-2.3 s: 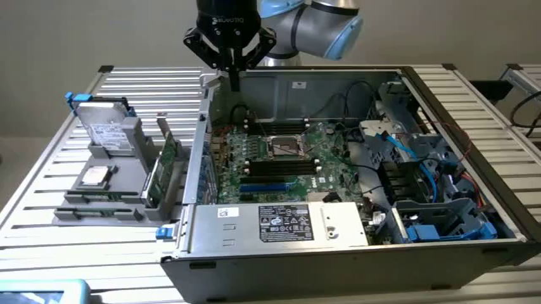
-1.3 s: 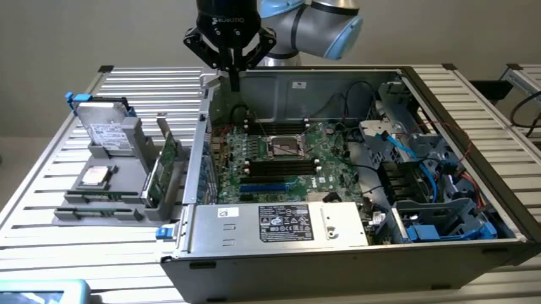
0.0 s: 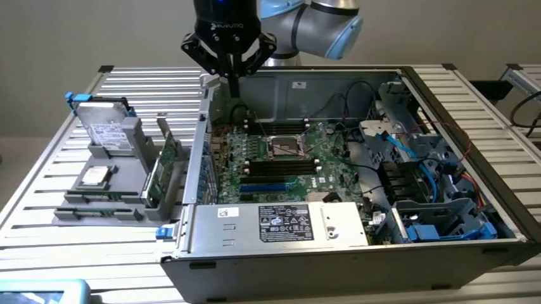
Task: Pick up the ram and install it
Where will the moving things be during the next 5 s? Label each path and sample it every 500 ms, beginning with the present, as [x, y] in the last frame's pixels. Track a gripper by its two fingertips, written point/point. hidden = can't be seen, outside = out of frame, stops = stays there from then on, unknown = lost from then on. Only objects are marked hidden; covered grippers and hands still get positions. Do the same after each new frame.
gripper: [235, 94]/[234, 94] [228, 97]/[228, 97] [215, 100]/[215, 100] [200, 102]/[200, 102] [186, 105]/[185, 105] [174, 112]/[173, 112] [162, 120]/[162, 120] [154, 129]/[153, 129] [143, 136]/[142, 136] [136, 142]/[135, 142] [122, 145]/[122, 145]

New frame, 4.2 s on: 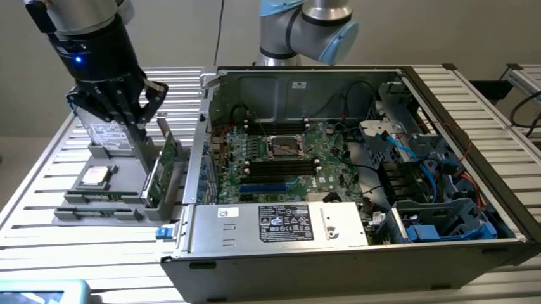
gripper: [140, 138]/[140, 138] [131, 143]/[130, 143] [117, 147]/[116, 147] [104, 151]/[104, 151] [95, 153]/[94, 153] [93, 154]/[92, 154] [89, 155]/[89, 155] stops

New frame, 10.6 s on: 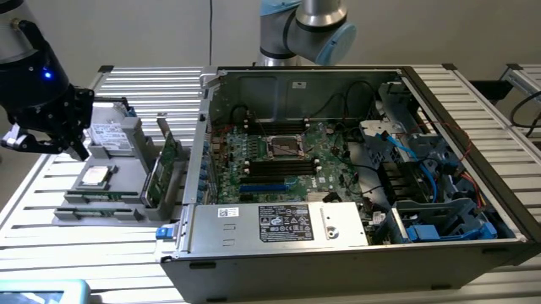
gripper: [81, 158]/[81, 158] [81, 158]/[80, 158] [80, 158]/[80, 159] [80, 159]/[80, 159] [80, 159]/[80, 160] [80, 159]/[80, 160] [80, 159]/[80, 160] [80, 158]/[79, 162] [83, 154]/[77, 167] [86, 155]/[78, 171] [89, 159]/[80, 175]

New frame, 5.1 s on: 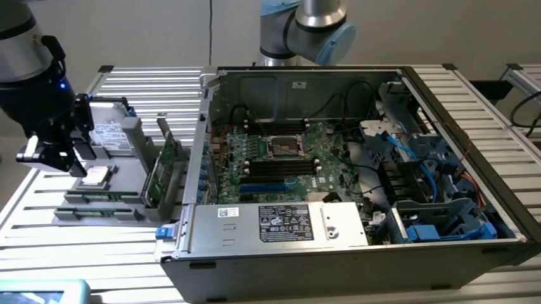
gripper: [89, 159]/[80, 176] [90, 164]/[82, 180] [93, 168]/[84, 184] [92, 171]/[84, 187] [94, 175]/[85, 191] [96, 178]/[87, 194] [98, 182]/[89, 198] [99, 186]/[91, 202] [101, 190]/[93, 206] [103, 193]/[94, 209] [104, 196]/[96, 212]

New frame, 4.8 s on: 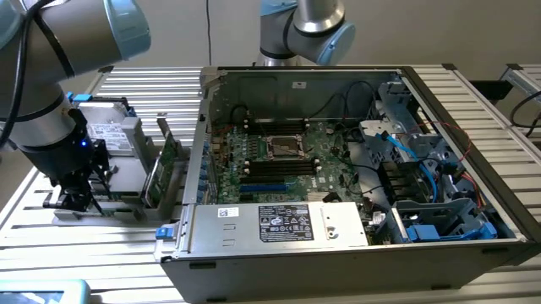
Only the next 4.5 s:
green RAM stick: [97, 214] [97, 214] [97, 214] [97, 214] [97, 214] [97, 214] [95, 211] [93, 208] [91, 205] [89, 202]
gripper: [104, 195]/[95, 211] [104, 197]/[96, 213] [106, 199]/[98, 215] [107, 200]/[99, 216] [108, 201]/[100, 217] [109, 203]/[101, 218] [109, 205]/[103, 218] [105, 209]/[103, 212] [101, 205]/[100, 207] [97, 202]/[96, 203]

